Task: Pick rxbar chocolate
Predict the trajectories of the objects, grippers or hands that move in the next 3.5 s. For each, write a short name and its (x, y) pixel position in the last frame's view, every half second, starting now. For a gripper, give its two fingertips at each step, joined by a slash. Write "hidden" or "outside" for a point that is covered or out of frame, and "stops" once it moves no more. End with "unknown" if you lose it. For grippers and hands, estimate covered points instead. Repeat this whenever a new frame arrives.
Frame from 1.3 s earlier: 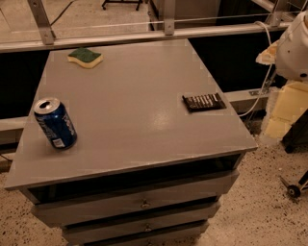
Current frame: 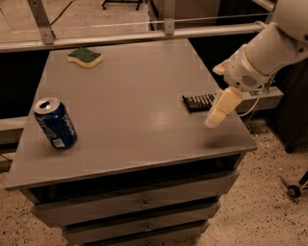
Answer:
black chocolate RXBAR: (204, 103) (204, 103) (204, 103) (204, 102) (204, 99) (204, 96) (206, 85) (207, 76)
robot gripper: (209, 125)/(214, 70) (202, 120)/(208, 75) (196, 116)/(201, 81) (191, 111)/(196, 84) (189, 105)/(193, 83) (188, 98)/(191, 82) (189, 85)/(192, 70) (191, 73)/(193, 58)

